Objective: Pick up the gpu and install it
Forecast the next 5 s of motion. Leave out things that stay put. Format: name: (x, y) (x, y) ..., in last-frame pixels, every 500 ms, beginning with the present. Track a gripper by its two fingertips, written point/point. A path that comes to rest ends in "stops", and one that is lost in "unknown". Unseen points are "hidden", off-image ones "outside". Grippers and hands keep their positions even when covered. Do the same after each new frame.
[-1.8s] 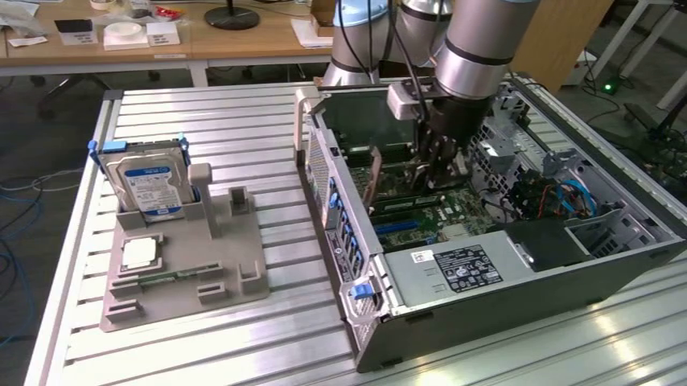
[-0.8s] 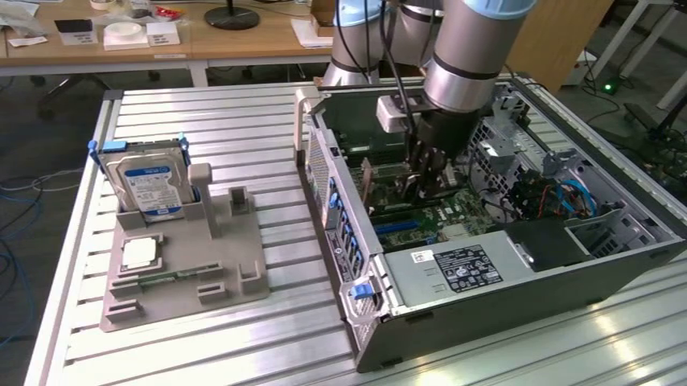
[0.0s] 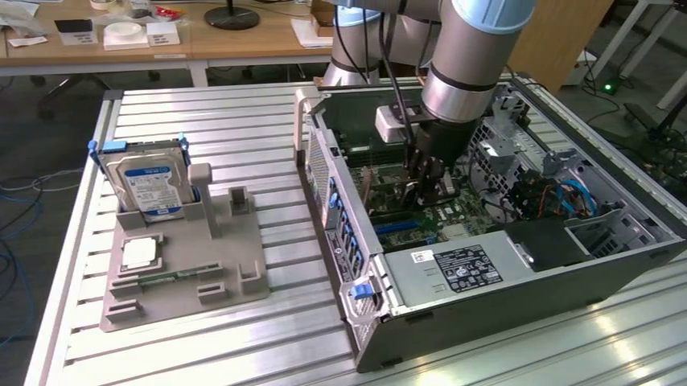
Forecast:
graphics card: (407, 197) (406, 199) (406, 200) (405, 203) (404, 205) (403, 207) (403, 209) (401, 211) (400, 214) stops
gripper: (414, 202)/(413, 196) (414, 203)/(413, 198) (413, 205)/(412, 199) (412, 207)/(411, 202) (410, 209)/(409, 204) (409, 212)/(408, 206) (407, 214)/(406, 208) (406, 216)/(405, 210) (404, 218)/(403, 212) stops

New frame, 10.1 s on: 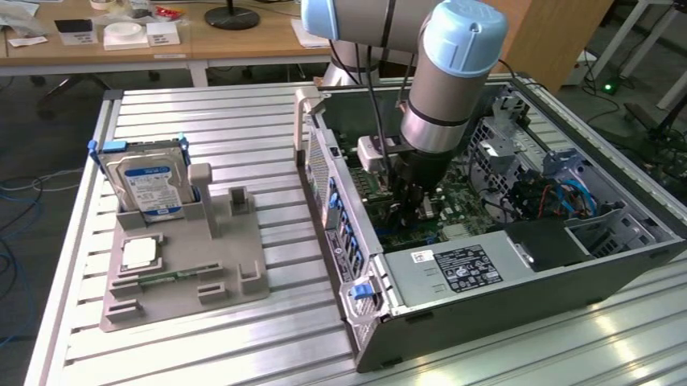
gripper: (400, 223)/(399, 218) (400, 224)/(399, 219) (400, 225)/(399, 220) (400, 226)/(399, 221) (399, 227)/(398, 222) (400, 227)/(398, 220) (401, 227)/(398, 216) (402, 227)/(398, 212) (404, 227)/(398, 208) (407, 217)/(401, 197) (410, 207)/(405, 188)

